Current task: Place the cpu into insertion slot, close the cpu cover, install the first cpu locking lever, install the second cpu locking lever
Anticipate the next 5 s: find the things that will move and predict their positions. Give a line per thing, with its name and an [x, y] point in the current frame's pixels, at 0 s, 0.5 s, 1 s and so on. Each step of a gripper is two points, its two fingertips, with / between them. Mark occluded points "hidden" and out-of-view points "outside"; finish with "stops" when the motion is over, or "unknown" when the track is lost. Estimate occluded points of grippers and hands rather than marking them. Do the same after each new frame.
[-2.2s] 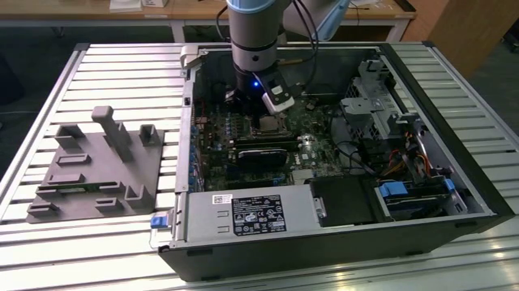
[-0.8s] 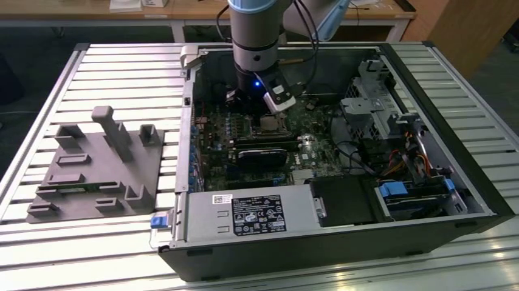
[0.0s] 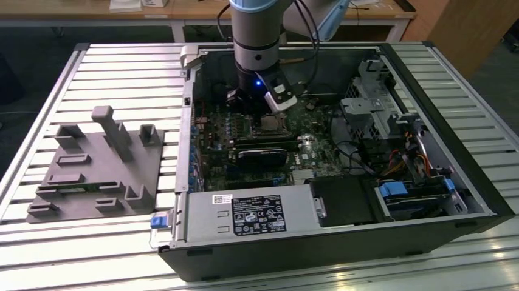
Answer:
gripper: [258, 126]/[258, 126] [258, 124]/[258, 124] [258, 123]/[258, 123] [262, 122]/[261, 122] [268, 122]/[267, 122] [268, 121]/[268, 121] [268, 116]/[268, 116] stops

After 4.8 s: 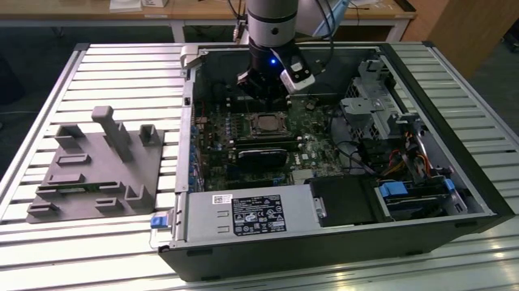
gripper: [269, 113]/[269, 113] [269, 111]/[269, 111] [269, 109]/[269, 109] [269, 109]/[269, 109] [265, 109]/[264, 109] [258, 110]/[258, 110] [252, 110]/[252, 110] [246, 109]/[246, 109] [243, 108]/[243, 108] [240, 103]/[240, 103] [240, 103]/[239, 103]

